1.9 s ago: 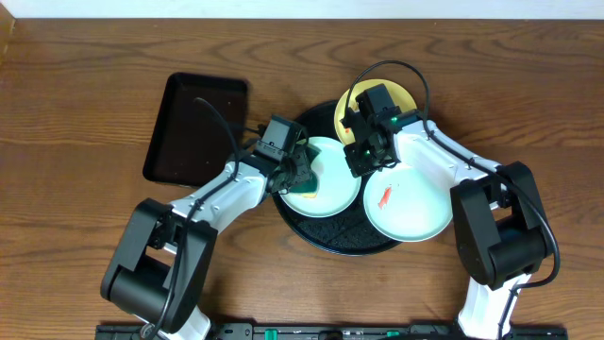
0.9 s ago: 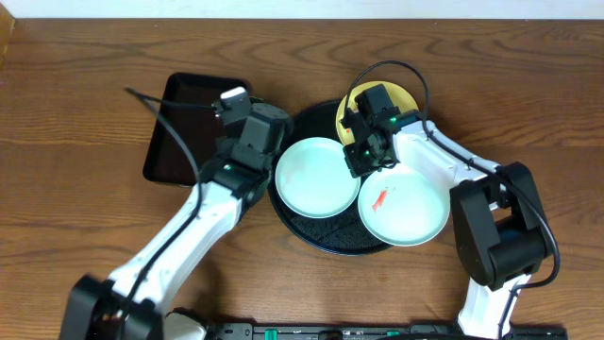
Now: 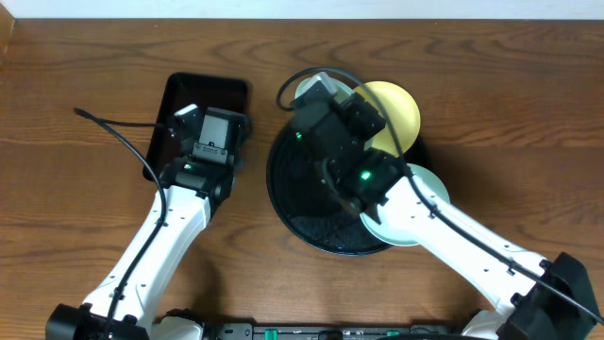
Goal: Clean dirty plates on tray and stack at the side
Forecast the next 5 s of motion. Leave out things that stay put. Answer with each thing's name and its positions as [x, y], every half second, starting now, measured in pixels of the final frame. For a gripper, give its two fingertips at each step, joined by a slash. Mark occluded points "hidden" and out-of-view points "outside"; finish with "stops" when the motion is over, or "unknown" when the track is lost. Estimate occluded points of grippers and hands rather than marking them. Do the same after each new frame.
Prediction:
pale green plate: [332, 115] [340, 113] [354, 115] [445, 82] [492, 103] [482, 120] [478, 127] stops
yellow plate: [377, 121] [377, 121] [377, 121] [377, 121] [377, 121] [377, 121] [377, 121] [377, 121] [377, 121] [363, 131] [333, 148]
green and yellow sponge: [225, 156] [226, 157] [226, 157] [226, 157] [226, 157] [226, 157] [226, 158] [227, 159] [229, 160] [229, 160] [252, 158]
robot's left gripper: [202, 153]/[205, 151] [204, 155]/[207, 153] [204, 155]/[207, 154] [204, 156]/[207, 155] [204, 157]/[207, 155] [204, 157]/[207, 155] [206, 156]/[210, 155] [209, 157]/[212, 155] [210, 159]/[213, 157] [210, 158]/[213, 156] [240, 150]/[243, 149]
robot's right gripper: [358, 96]/[358, 96] [361, 95]/[361, 95] [388, 98]/[388, 98] [492, 94]/[492, 94] [530, 127]/[530, 127] [504, 137]/[520, 152] [466, 100]/[484, 108] [411, 123]/[428, 129] [409, 133]/[420, 137] [400, 139]/[400, 139] [366, 149]/[366, 149]

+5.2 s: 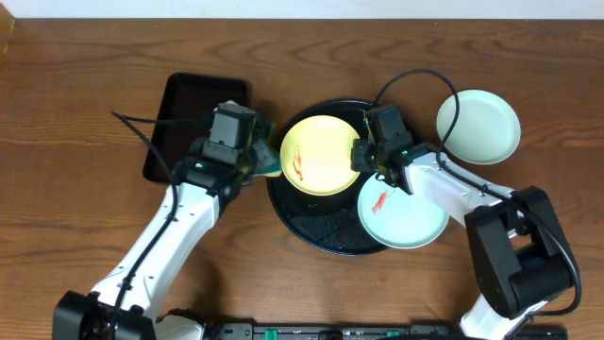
green and yellow sponge: [261, 157] [304, 150] [319, 155] [304, 160] [309, 153] [313, 161] [304, 164] [293, 158] [297, 156] stops
robot's left gripper: [255, 148]/[258, 147] [309, 139]/[312, 137] [307, 154]/[310, 153] [279, 153]/[282, 152] [293, 136]/[296, 135] [308, 156]/[311, 155] [289, 163]/[292, 162] [271, 149]/[274, 148] [306, 139]/[309, 137] [302, 150]/[304, 149] [285, 146]/[288, 146]

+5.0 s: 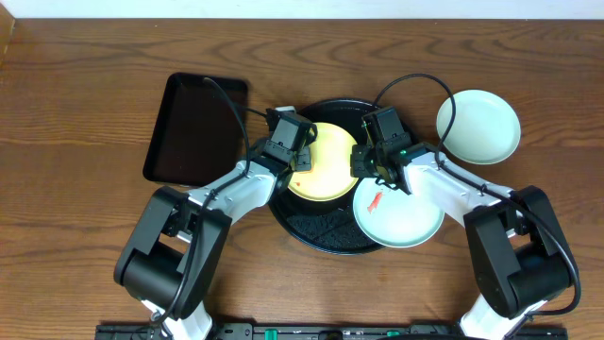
yellow plate: [321, 161] [319, 162] [321, 162] [321, 163] [320, 163] [327, 151] [336, 131] [345, 124] [350, 125] [360, 125] [371, 124]
green and yellow sponge: [297, 153] [270, 140] [314, 144] [299, 159] [273, 159] [238, 158] [211, 165] [206, 167] stops
robot's left gripper: [285, 146]/[288, 146] [258, 115]/[261, 114] [309, 142]/[312, 141] [299, 165]/[301, 164] [252, 141]/[255, 140] [208, 148]/[211, 146] [185, 161]/[188, 159] [185, 163]/[188, 161] stops
robot's right gripper: [361, 160]/[361, 160] [361, 159]/[361, 159] [362, 159]/[362, 159] [362, 159]/[362, 159] [362, 159]/[362, 159] [359, 124]/[359, 124] [353, 109]/[353, 109] [362, 103]/[362, 103] [363, 103]/[363, 103] [363, 103]/[363, 103] [387, 105]/[387, 105]

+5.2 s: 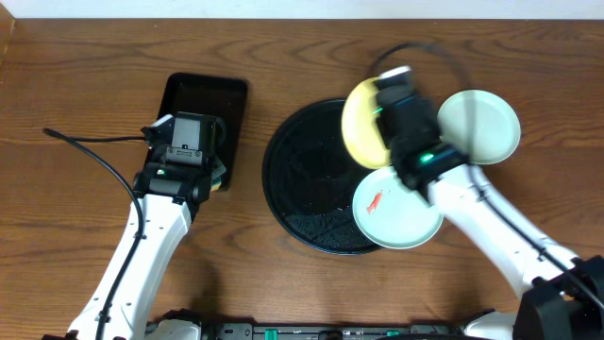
yellow plate: [376, 124] [449, 113] [503, 108] [478, 126] stops
pale green plate: [398, 207] [398, 207] [398, 207] [398, 207] [398, 207] [398, 207] [398, 207] [395, 205] [384, 184] [362, 173] [348, 176]
green and yellow sponge: [208, 169] [208, 170] [208, 171] [208, 171] [208, 170] [208, 169] [208, 169] [208, 169] [209, 169] [222, 166] [262, 160]
robot's left gripper: [187, 166]/[190, 164] [188, 168]/[191, 166] [188, 168]/[191, 166] [188, 168]/[191, 166] [188, 165]/[191, 164] [188, 165]/[191, 163] [188, 165]/[191, 163] [188, 165]/[191, 163] [188, 165]/[191, 163] [204, 160]/[207, 158] [245, 151]/[248, 149]
robot's right gripper: [411, 103]/[411, 103] [520, 109]/[520, 109] [546, 122]/[547, 123] [507, 121]/[522, 132] [474, 170]/[487, 181] [432, 208]/[465, 233] [420, 224]/[442, 241] [424, 228]/[431, 233] [420, 213]/[420, 213] [402, 173]/[402, 173] [386, 180]/[386, 180]

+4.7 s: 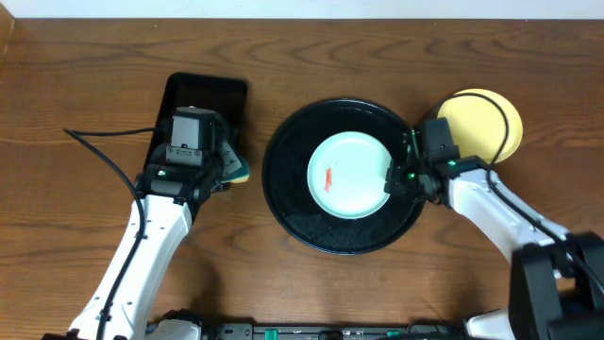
pale green plate: [351, 175] [346, 176] [342, 170] [344, 166] stops
green and yellow sponge: [230, 164] [284, 157] [315, 163] [317, 160] [333, 149] [336, 162] [319, 163] [314, 150] [329, 156] [319, 161] [323, 156]
robot's left gripper: [219, 155]/[222, 153] [275, 151]/[278, 150] [309, 160]/[312, 159] [310, 158]/[313, 157] [326, 141]/[328, 140] [328, 159]/[331, 158] [299, 154]/[302, 153] [313, 131]/[316, 130] [324, 151]/[327, 149] [299, 153]/[302, 152] [294, 138]/[297, 137]
robot's right gripper: [390, 181]/[390, 181] [384, 176]/[384, 176] [380, 166]/[380, 166] stops

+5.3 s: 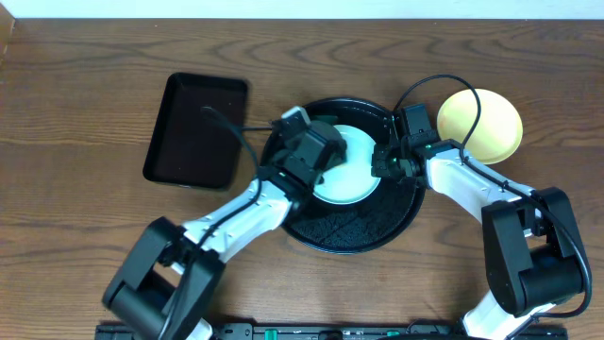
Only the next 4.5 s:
pale green plate: [341, 164] [341, 164] [341, 164] [344, 164] [361, 151] [365, 146] [375, 135] [382, 125] [377, 113] [364, 116]
green and yellow sponge: [325, 153] [330, 165] [299, 161] [294, 169] [254, 170] [221, 176] [213, 176] stops
robot's left gripper: [321, 143]/[323, 141] [320, 162]/[322, 161] [273, 142]/[276, 141] [279, 159]/[282, 158] [242, 161]/[245, 160] [200, 168]/[203, 166] [199, 171]/[202, 169] stops
robot's right gripper: [380, 162]/[380, 162] [380, 162]/[380, 162] [379, 163]/[379, 163] [382, 162]/[382, 162] [403, 144]/[403, 144] [401, 142]/[401, 142] [427, 120]/[427, 120] [411, 110]/[411, 110] [396, 93]/[396, 93] [372, 91]/[372, 91]

